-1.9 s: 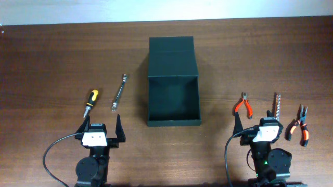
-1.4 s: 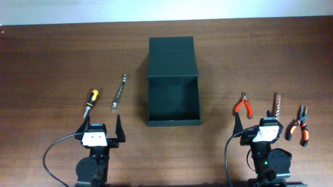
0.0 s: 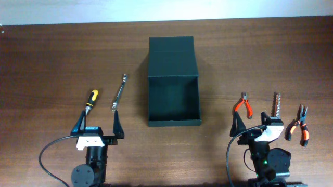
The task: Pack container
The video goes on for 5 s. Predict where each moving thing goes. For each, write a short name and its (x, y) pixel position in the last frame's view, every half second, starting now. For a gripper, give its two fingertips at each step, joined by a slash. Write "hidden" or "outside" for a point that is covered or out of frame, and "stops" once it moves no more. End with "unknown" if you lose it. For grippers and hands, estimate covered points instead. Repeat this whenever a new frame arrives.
robot's left gripper: (85, 111)/(116, 111) (93, 109)/(122, 113) (104, 115)/(130, 117) (105, 114)/(131, 116) (105, 112)/(131, 114) (105, 111)/(131, 113) stops
robot's right gripper: (236, 113)/(260, 113) (234, 117)/(259, 120) (231, 114)/(258, 119) (226, 98)/(250, 103) (229, 97)/(253, 103) (226, 101)/(249, 107) (224, 102)/(246, 107) (222, 100)/(244, 105) (226, 102)/(242, 106) (230, 103)/(238, 105) (232, 103)/(235, 104)

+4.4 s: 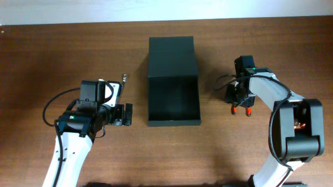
small red-handled cutters: (242, 104) (240, 103) (240, 100) (241, 94) hidden hidden (174, 91) (173, 99) stops
robot's left gripper: (105, 109)/(131, 112) (105, 109)/(131, 111) (105, 109)/(131, 111) (102, 109)/(128, 110) (53, 119)/(81, 106) (55, 118)/(83, 105) (43, 95)/(73, 85) (55, 88)/(86, 84) stops
robot's right gripper: (229, 102)/(239, 105) (232, 103)/(235, 104) (233, 103)/(233, 103) (235, 85)/(235, 85) (195, 80)/(195, 80) (179, 91)/(179, 91) (175, 98)/(175, 98) (173, 104)/(174, 100) (173, 105)/(179, 91) (264, 62)/(290, 62) (285, 89)/(309, 97)

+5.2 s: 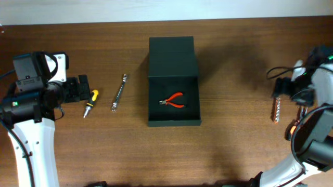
orange socket rail: (277, 108) (277, 108) (277, 108) (277, 108) (276, 105) (273, 101) (271, 97) (206, 78) (178, 93) (174, 109) (173, 115)
robot's left gripper: (56, 88)/(87, 84) (56, 90)/(88, 86) (57, 91)/(88, 87) (57, 91)/(88, 87) (57, 91)/(88, 87) (58, 94)/(89, 90) stops
robot's right gripper: (271, 97)/(293, 104) (263, 106)/(285, 111) (261, 108)/(283, 113) (264, 108)/(280, 112) (268, 109)/(275, 111) (271, 110)/(273, 110) (267, 100)/(268, 100) (208, 71)/(209, 70) (179, 99)/(179, 98) (178, 112)/(180, 102) (178, 95)/(183, 81)

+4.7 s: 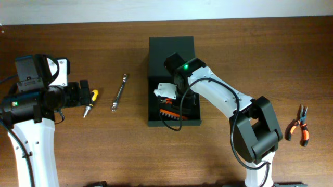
orange and black needle-nose pliers: (300, 126) (300, 126) (300, 126) (300, 126) (300, 126) (300, 126) (300, 126) (299, 126) (297, 123) (296, 121) (296, 119)
robot's right gripper: (178, 114)/(180, 101) (196, 66)/(209, 53) (289, 64)/(310, 72) (303, 109)/(328, 127) (289, 119)/(311, 136) (281, 121)/(301, 137) (274, 115)/(296, 128) (274, 114)/(295, 127) (277, 117)/(292, 126) (280, 119)/(288, 124) (283, 121)/(284, 122)

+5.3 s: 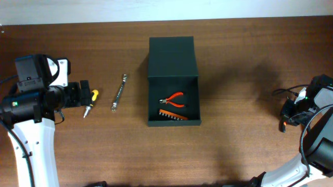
orange and black needle-nose pliers: (296, 118) (270, 105) (208, 77) (181, 86) (173, 98) (172, 103) stops
robot's left gripper: (57, 95)/(88, 91) (57, 95)/(88, 91) (57, 95)/(88, 91) (57, 95)/(88, 91) (57, 95)/(88, 91) (57, 95)/(88, 91) (63, 87)/(94, 86) (102, 82)/(126, 90) (111, 96)/(131, 102) (109, 95)/(129, 101) (111, 97)/(125, 101)
robot's right gripper: (283, 121)/(283, 121) (279, 106)/(279, 106) (215, 75)/(216, 75) (183, 97)/(183, 97) (179, 107)/(179, 107) (178, 117)/(183, 100) (192, 66)/(210, 45) (268, 46)/(299, 44) (269, 51)/(298, 51) stops

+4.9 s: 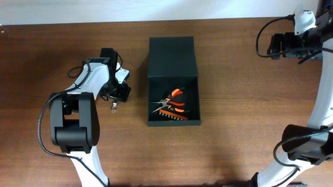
silver ring wrench: (120, 92) (120, 92) (119, 91) (141, 66) (183, 86) (173, 93) (172, 97) (172, 104) stops
robot's left gripper: (110, 96)/(127, 101) (115, 98)/(121, 99) (118, 100)/(118, 100) (141, 62)/(142, 63) (179, 91)/(179, 92) (167, 96)/(167, 97) (166, 95)/(169, 104) (159, 74)/(170, 95) (84, 64)/(112, 79) (55, 97)/(85, 101) (75, 101)/(98, 108)

